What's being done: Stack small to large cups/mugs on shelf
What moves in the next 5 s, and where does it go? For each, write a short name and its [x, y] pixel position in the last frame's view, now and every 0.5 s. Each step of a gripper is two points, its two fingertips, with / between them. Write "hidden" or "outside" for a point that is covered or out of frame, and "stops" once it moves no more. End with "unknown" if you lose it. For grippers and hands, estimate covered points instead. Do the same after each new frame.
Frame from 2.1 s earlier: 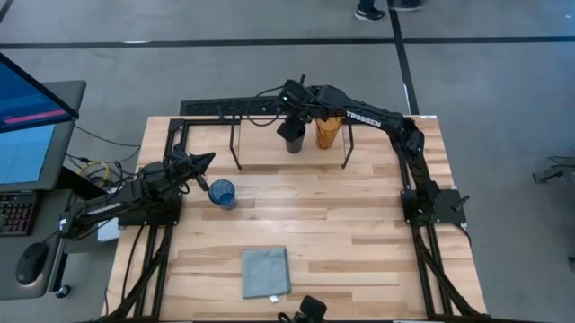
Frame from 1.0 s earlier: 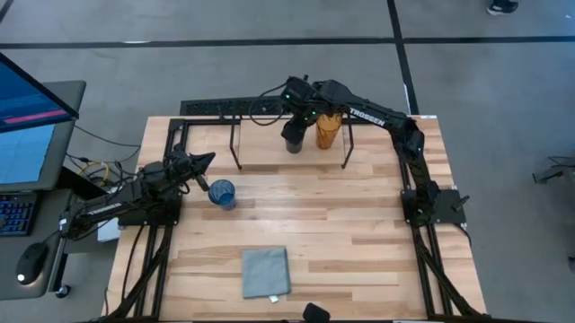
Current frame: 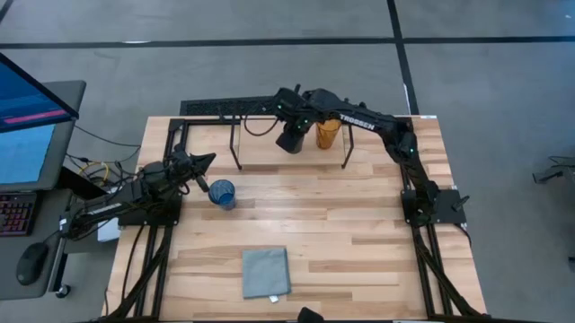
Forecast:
right gripper: [294, 134]/[291, 126] [293, 130]/[290, 123] [292, 128]/[289, 122] [292, 127]/[289, 121] [293, 127]/[287, 119] [294, 125]/[287, 113] [305, 105]/[296, 94] [363, 92]/[361, 78] [376, 121]/[376, 114] [375, 140]/[377, 134] [372, 153]/[374, 148]

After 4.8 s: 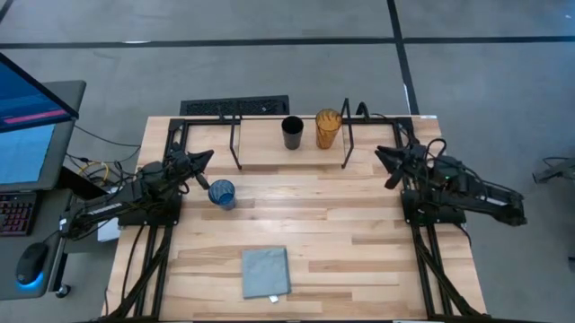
left gripper: [214, 152]/[212, 150] [214, 152]/[212, 150] [212, 150]/[211, 148] [206, 144]/[205, 142] [203, 140]/[201, 137] [209, 149]/[205, 144] [217, 163]/[210, 149] [223, 176]/[213, 152] [224, 186]/[222, 168] [224, 186]/[223, 178] [225, 177]/[225, 172]

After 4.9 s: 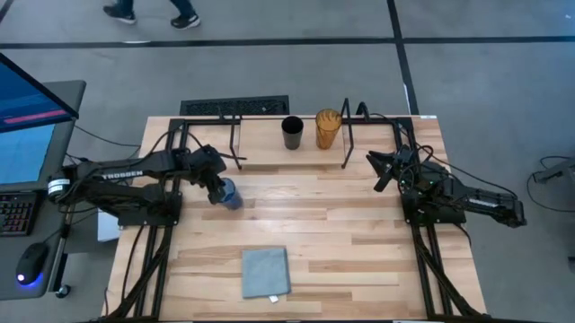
blue translucent cup: [226, 193] [235, 153] [249, 133] [255, 129] [256, 127] [259, 129] [259, 129] [259, 129] [259, 131] stops
left gripper: [224, 185]/[224, 179] [232, 145]/[232, 140] [247, 126]/[249, 120] [254, 122]/[257, 117] [254, 120]/[258, 114] [257, 122]/[261, 117] [257, 123]/[261, 118] [257, 123]/[261, 118] [257, 124]/[261, 119] stops

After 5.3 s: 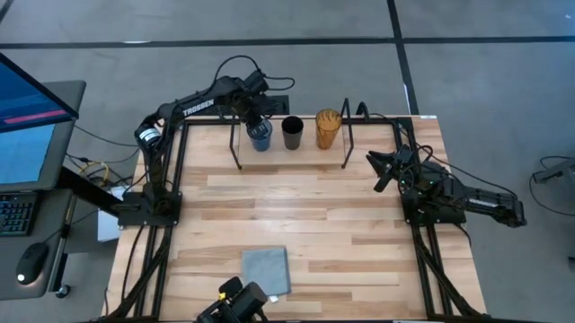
left gripper: [256, 129]/[268, 117] [256, 129]/[268, 117] [256, 129]/[268, 117] [256, 128]/[268, 116] [256, 119]/[269, 107] [259, 93]/[271, 86] [231, 94]/[236, 91] [225, 113]/[225, 107] [220, 132]/[214, 124] [216, 142]/[208, 133] [213, 146]/[205, 137]
right gripper: [366, 156]/[368, 151] [366, 156]/[368, 151] [366, 156]/[368, 151] [366, 156]/[368, 151] [366, 156]/[368, 150] [367, 154]/[369, 149] [374, 150]/[376, 144] [376, 144]/[379, 139] [379, 139]/[382, 133] stops

